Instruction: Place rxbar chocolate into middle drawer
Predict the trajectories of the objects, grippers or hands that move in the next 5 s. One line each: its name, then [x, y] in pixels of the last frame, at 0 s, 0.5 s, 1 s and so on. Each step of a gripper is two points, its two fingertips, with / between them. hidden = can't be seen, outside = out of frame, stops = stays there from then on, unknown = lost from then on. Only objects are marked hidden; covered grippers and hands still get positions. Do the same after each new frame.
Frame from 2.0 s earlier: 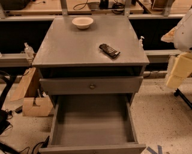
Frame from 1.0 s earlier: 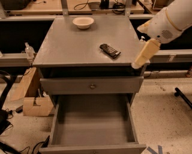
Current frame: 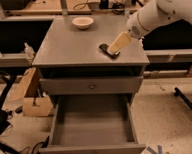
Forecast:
black rxbar chocolate bar: [109, 51] [109, 51] [109, 51] [109, 51] [109, 51] [110, 50] [111, 49] [111, 49] [110, 49] [110, 45] [117, 49]
robot gripper with yellow fingers: [109, 52]/[124, 26] [107, 51]/[122, 27] [101, 51]/[115, 30] [100, 52]/[113, 34] [102, 55]/[113, 39] [105, 54]/[113, 43] [108, 53]/[112, 47] [108, 53]/[112, 47] [108, 53]/[112, 47] [108, 50]/[112, 43] [115, 54]/[119, 45]

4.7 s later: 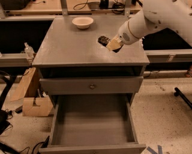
black rxbar chocolate bar: [110, 44] [120, 51] [131, 59] [139, 65] [142, 71] [135, 80] [127, 96] [117, 112] [106, 122] [102, 124] [100, 125]
robot gripper with yellow fingers: [108, 49]/[112, 41] [118, 56]/[122, 48] [128, 63]/[133, 54] [136, 70]/[141, 60] [139, 75]/[144, 65] [133, 84]/[137, 74] [124, 101]/[128, 92] [115, 117]/[118, 108] [104, 126]/[107, 117] [101, 129]/[103, 120] [100, 130]/[102, 122]

